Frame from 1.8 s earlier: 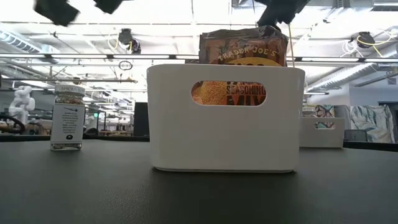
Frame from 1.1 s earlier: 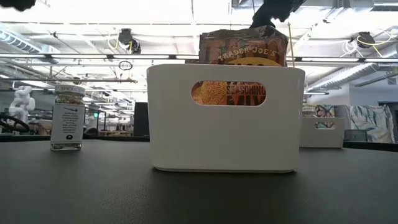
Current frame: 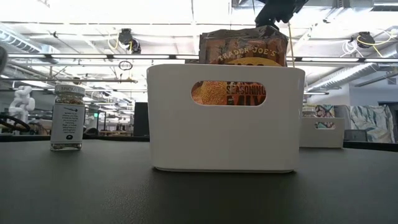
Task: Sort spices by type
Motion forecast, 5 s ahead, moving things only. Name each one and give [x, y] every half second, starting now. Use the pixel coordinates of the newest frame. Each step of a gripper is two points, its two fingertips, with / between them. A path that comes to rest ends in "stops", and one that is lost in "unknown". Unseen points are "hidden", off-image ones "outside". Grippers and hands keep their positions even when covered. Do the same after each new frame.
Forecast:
left gripper: outside outside outside [208, 9]/[198, 21] [208, 52]/[189, 58] [206, 81]/[183, 83] [201, 93]/[180, 95] [197, 102]/[178, 103] [196, 101]/[178, 102] [196, 93]/[177, 94] [183, 56]/[170, 59]
right gripper: [255, 25]/[267, 34] [256, 26]/[268, 34] [259, 26]/[272, 33] [266, 23]/[287, 30] [276, 30]/[287, 33] [279, 30]/[286, 35] [277, 30]/[286, 38] [275, 33]/[286, 42] [274, 34]/[285, 42] [274, 34]/[285, 42] [242, 33]/[254, 41]

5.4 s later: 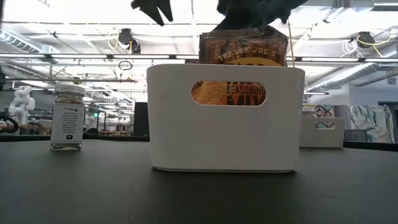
left gripper: [172, 21]/[163, 26] [160, 8]/[155, 21] [158, 21]/[152, 32] [159, 22]/[153, 35] [159, 22]/[153, 35] [161, 26]/[155, 38] [163, 26]/[156, 38] [163, 25]/[156, 37] [162, 25]/[156, 38] [162, 26]/[155, 39] [159, 29]/[152, 42]
right gripper: [210, 32]/[224, 40] [198, 69]/[213, 73] [199, 85]/[215, 87] [197, 97]/[210, 99] [199, 94]/[208, 95] [220, 61]/[229, 63] [257, 64]/[266, 66] [276, 85]/[286, 87] [281, 100]/[293, 102] [286, 115]/[300, 117] [282, 84]/[296, 89]

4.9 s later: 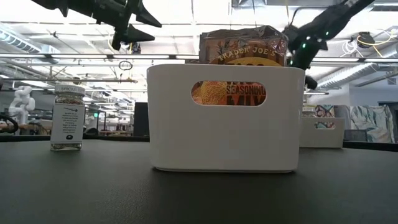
left gripper: [162, 26]/[155, 39] [151, 36]/[146, 52] [155, 42]/[149, 56] [167, 48]/[160, 57] [171, 60]/[163, 65] [172, 61]/[164, 67] [176, 58]/[168, 63] stops
right gripper: [282, 98]/[295, 101] [282, 46]/[297, 55] [296, 7]/[313, 16] outside outside outside outside outside outside outside [355, 29]/[362, 33]

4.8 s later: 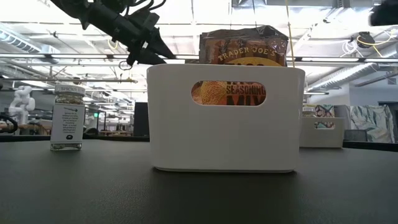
small glass spice jar: hidden hidden [297, 78] [302, 92] [302, 105] hidden hidden hidden hidden hidden hidden
right gripper: [370, 21]/[376, 26] [324, 45]/[334, 47] [289, 67]/[302, 67] [294, 82]/[307, 81] [295, 94]/[307, 94] [291, 105]/[304, 104] [289, 108]/[303, 107] [289, 107]/[304, 107] [291, 111]/[306, 110] [293, 113]/[309, 112] [292, 108]/[308, 107]

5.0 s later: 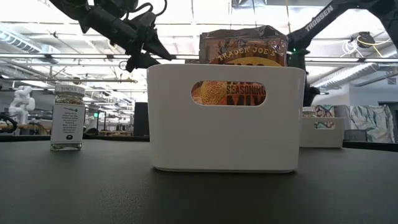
glass spice jar with white label and silver lid: [68, 118] [68, 118] [68, 118] [68, 118] [68, 118] [68, 118] [66, 117] [72, 117] [75, 118] [92, 109] [116, 96]
left gripper: [172, 60]/[162, 67] [162, 62]/[153, 72] [112, 57]/[110, 70] [70, 61]/[63, 78] [54, 88]/[46, 100] [39, 115]/[29, 122] [41, 123]/[31, 131] [55, 120]/[44, 129] [50, 120]/[40, 131] [46, 121]/[36, 131] [59, 118]/[49, 128]
right gripper: [292, 108]/[308, 107] [280, 78]/[295, 78] [228, 35]/[242, 38] [159, 11]/[156, 26] [118, 38]/[118, 52] [78, 66]/[80, 78] [66, 75]/[73, 84] [63, 94]/[72, 92] [61, 93]/[73, 92] [77, 83]/[90, 84] [132, 65]/[144, 67]

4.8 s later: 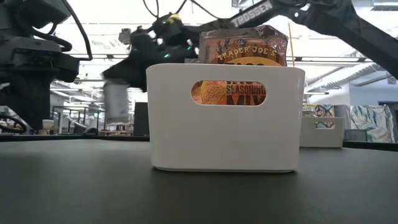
glass spice jar with white label and silver lid: [116, 96] hidden hidden [314, 88] [318, 102] [319, 115] [319, 120] [319, 124] stops
left gripper: [49, 121]/[39, 131] [74, 113]/[63, 124] [87, 111]/[76, 122] [101, 109]/[90, 119] [104, 110]/[92, 120] [104, 110]/[91, 120] [109, 105]/[97, 115] [115, 98]/[105, 110] [127, 83]/[118, 97] [154, 37]/[148, 54] [149, 0]/[148, 16]
right gripper: [102, 74]/[114, 75] [177, 52]/[189, 55] [250, 60]/[261, 63] [298, 71]/[310, 76] [305, 90]/[322, 92] [303, 102]/[320, 102] [299, 96]/[315, 96] [293, 86]/[309, 87] [283, 68]/[299, 71] [256, 22]/[271, 38] [240, 3]/[251, 24]

